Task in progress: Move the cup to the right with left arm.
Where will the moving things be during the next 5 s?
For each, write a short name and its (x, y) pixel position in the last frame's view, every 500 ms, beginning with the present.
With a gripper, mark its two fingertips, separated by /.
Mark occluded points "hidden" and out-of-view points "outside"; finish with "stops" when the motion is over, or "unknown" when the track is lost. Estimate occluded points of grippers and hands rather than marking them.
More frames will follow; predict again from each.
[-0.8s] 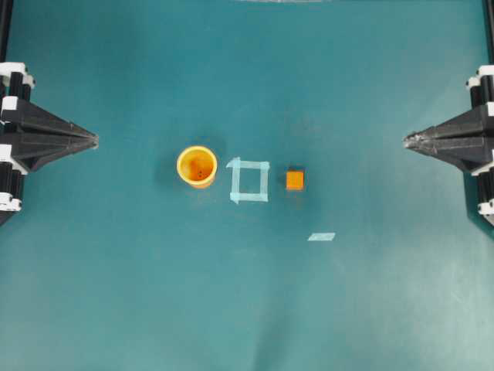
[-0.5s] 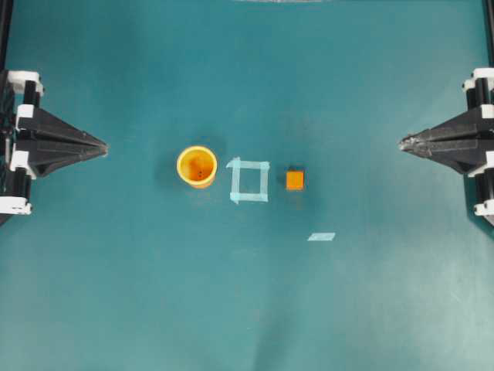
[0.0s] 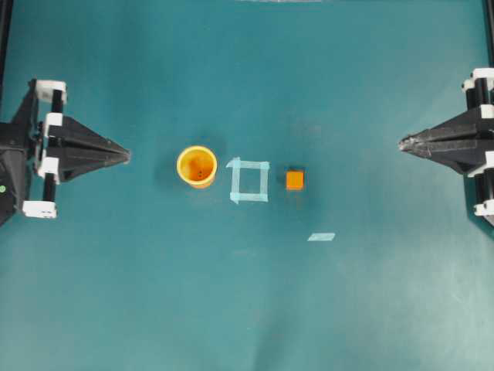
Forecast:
orange cup: (197, 167) (197, 167) (197, 167) (197, 167) (197, 167) (197, 167) (197, 167) (198, 167) (217, 167) (268, 162) (318, 157)
robot's left gripper: (124, 149)/(123, 157) (139, 135)/(137, 177) (152, 137)/(152, 187) (162, 150)/(160, 198) (182, 146)/(182, 193) (199, 146)/(199, 193) (208, 144)/(209, 191) (210, 147)/(211, 187) (220, 147)/(219, 188) (275, 139)/(276, 182) (333, 135)/(334, 179)

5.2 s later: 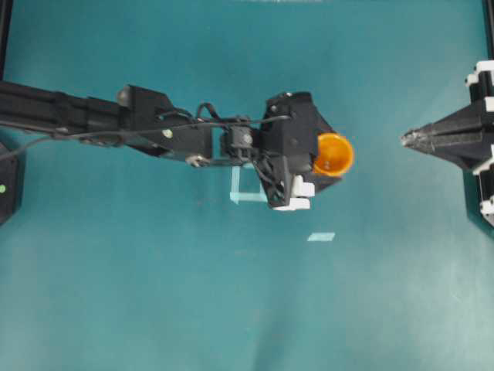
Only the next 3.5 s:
orange cup: (333, 155) (368, 162) (388, 166) (392, 165) (396, 164) (395, 165) (391, 167) (388, 169)
robot's left gripper: (345, 136)/(346, 180) (383, 144)/(384, 188) (406, 149)/(407, 192) (407, 148)/(407, 191) (407, 149)/(408, 192) (407, 149)/(408, 192) (400, 151)/(401, 194) (400, 151)/(401, 194)

